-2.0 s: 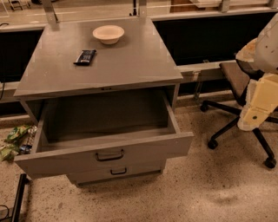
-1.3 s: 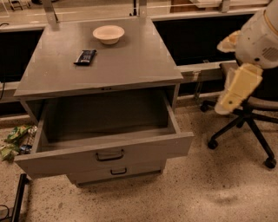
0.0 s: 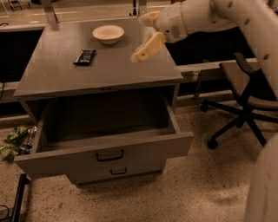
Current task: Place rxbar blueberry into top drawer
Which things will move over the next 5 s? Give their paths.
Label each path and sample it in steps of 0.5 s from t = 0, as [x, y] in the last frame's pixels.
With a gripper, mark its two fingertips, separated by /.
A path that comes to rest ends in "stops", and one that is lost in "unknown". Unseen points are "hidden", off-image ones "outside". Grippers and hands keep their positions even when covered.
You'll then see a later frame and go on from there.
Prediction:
robot gripper: [133, 59]/[139, 20] [118, 68]/[128, 32] [110, 69]/[124, 37] [106, 68]/[123, 38] [102, 66]/[122, 39] [93, 64]/[112, 40] [85, 62]/[103, 41] [82, 64]/[100, 41] [81, 65]/[101, 42] [77, 66]/[96, 44] [74, 65]/[91, 46]

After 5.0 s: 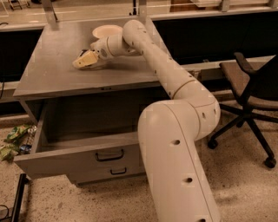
dark blue snack bar: [85, 58] [83, 58] [81, 59] [80, 59] [81, 60] [84, 67] [88, 82] [92, 100] [97, 115] [100, 119] [99, 124]
robot gripper: [74, 65]/[91, 46] [74, 63]/[87, 48] [73, 62]/[82, 50] [73, 62]/[80, 49] [74, 64]/[77, 51] [76, 71]/[82, 56] [80, 88]/[89, 70] [84, 107]/[92, 88] [89, 122]/[97, 102] [92, 126]/[100, 106] [92, 130]/[99, 110]

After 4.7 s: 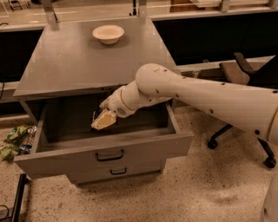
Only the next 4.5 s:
dark blue snack bar: [100, 119] [99, 126] [98, 132] [100, 133] [102, 132] [105, 129] [110, 132] [113, 134] stops
robot gripper: [92, 126]/[100, 106] [91, 132]/[99, 113] [90, 139]/[99, 120] [93, 139]/[101, 120] [94, 139]/[103, 119] [97, 135]/[108, 116] [96, 132]/[109, 110] [96, 125]/[106, 108] [98, 108]/[101, 102] [100, 97]/[100, 95]

